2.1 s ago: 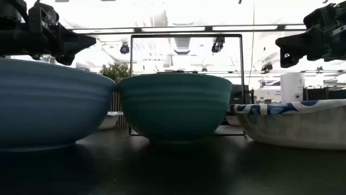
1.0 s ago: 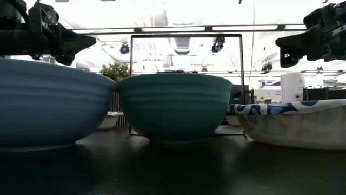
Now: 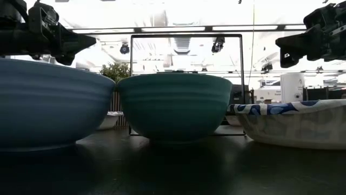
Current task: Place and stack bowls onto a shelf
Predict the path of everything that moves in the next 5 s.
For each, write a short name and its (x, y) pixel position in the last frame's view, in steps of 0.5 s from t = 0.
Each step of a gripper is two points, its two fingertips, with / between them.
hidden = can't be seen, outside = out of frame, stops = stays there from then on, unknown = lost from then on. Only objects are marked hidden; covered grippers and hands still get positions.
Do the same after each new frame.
left gripper: (96, 40)/(95, 42) (95, 36)/(94, 39) (94, 30)/(93, 32) (91, 15)/(91, 17) (94, 19)/(94, 21) outside outside outside outside outside outside
right gripper: (276, 41)/(277, 43) (280, 25)/(280, 27) (283, 12)/(283, 14) outside (279, 14)/(273, 17) (298, 69)/(279, 63) (305, 65)/(283, 55) (302, 62)/(280, 53) (296, 69)/(277, 61) (288, 104)/(283, 99) (294, 121)/(288, 116)

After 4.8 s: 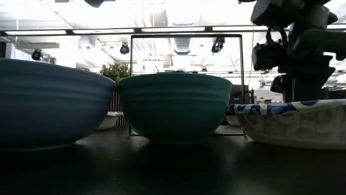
blue-patterned paper bowl: (298, 124) (299, 123) (302, 77) (271, 31) (192, 22) hidden hidden hidden hidden hidden hidden
right gripper: (295, 122)/(287, 115) (292, 120)/(290, 118) (299, 76)/(296, 73) (303, 49)/(299, 46) (217, 18)/(216, 15) (208, 91)/(207, 89) (192, 97)/(190, 95) (191, 98)/(189, 96) (194, 93)/(188, 91) (201, 69)/(197, 67) (220, 49)/(219, 46)

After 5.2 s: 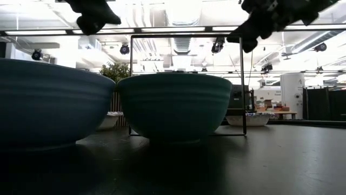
pink bowl: hidden hidden hidden hidden hidden hidden (114, 35) (153, 34) (167, 51) (172, 64) (175, 66)
left gripper: (120, 22)/(117, 23) (9, 47)/(22, 43) (3, 89)/(22, 89) (8, 96)/(18, 96) (9, 95)/(13, 95) (36, 60)/(40, 59) (99, 23)/(102, 21) (140, 27)/(142, 24) (153, 46)/(156, 43) (156, 60)/(159, 58) (159, 62)/(161, 60)
right gripper: (228, 41)/(227, 37) (235, 47)/(235, 43) (236, 48)/(236, 44) stops

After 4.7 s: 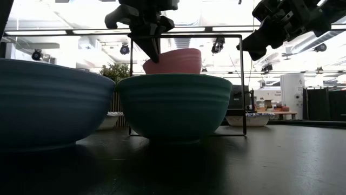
pink bowl: (173, 67) (177, 66) (179, 67) (180, 76) (182, 81) (181, 86) hidden hidden hidden hidden hidden
left gripper: (156, 63)/(159, 61) (160, 62)/(163, 60) (163, 64)/(166, 61) (162, 73)/(165, 70) (164, 73)/(168, 71) (158, 69)/(165, 68) (149, 40)/(155, 40) (147, 9)/(149, 7) (141, 6)/(142, 4) (138, 12)/(139, 10) (136, 19)/(137, 16)
right gripper: (237, 49)/(237, 45) (237, 49)/(237, 45) (237, 49)/(237, 45) (237, 49)/(237, 45) (237, 49)/(237, 46) (237, 50)/(236, 47) (237, 57)/(236, 53) (239, 73)/(235, 69) (240, 94)/(234, 91) (240, 106)/(233, 103) (240, 114)/(234, 112)

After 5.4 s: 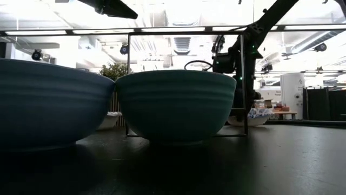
blue-patterned paper bowl: (249, 117) (250, 109) (213, 63) (189, 76) (183, 80) hidden hidden hidden hidden hidden hidden
left gripper: (136, 18)/(137, 16) (135, 22)/(137, 19) (136, 23)/(137, 20) (136, 23)/(137, 21) (136, 23)/(137, 21) (136, 23)/(137, 21) (136, 23)/(137, 21) (128, 40)/(130, 37) (106, 42)/(109, 39) (71, 76)/(77, 74) (54, 93)/(62, 92)
right gripper: (240, 121)/(238, 119) (242, 99)/(240, 96) (211, 51)/(209, 49) (190, 67)/(188, 64) (181, 73)/(179, 71) (184, 76)/(180, 73) (189, 73)/(182, 68) (197, 63)/(194, 56) (216, 58)/(214, 54) (224, 56)/(222, 53) (225, 61)/(223, 57)

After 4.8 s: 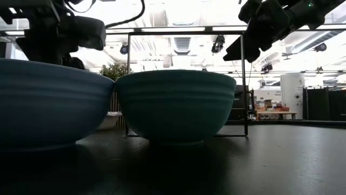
blue ribbed bowl: (43, 104) (38, 100) (61, 14) (150, 21) (173, 50) (175, 62) (177, 69) (178, 72) stops
left gripper: (54, 94)/(65, 93) (54, 90)/(58, 89) (35, 10)/(39, 8) (132, 21)/(135, 18) (160, 46)/(162, 43) (161, 50)/(164, 46) (159, 47)/(163, 43) (151, 38)/(154, 33) (139, 32)/(142, 26) (132, 32)/(136, 26) (132, 32)/(135, 26)
right gripper: (225, 61)/(223, 57) (225, 61)/(223, 57) (225, 61)/(223, 57) (225, 61)/(223, 57) (225, 61)/(224, 58) (222, 58)/(220, 55) (217, 55)/(216, 51) (202, 52)/(200, 48) (178, 52)/(175, 49) (166, 55)/(164, 53) (165, 56)/(162, 54)

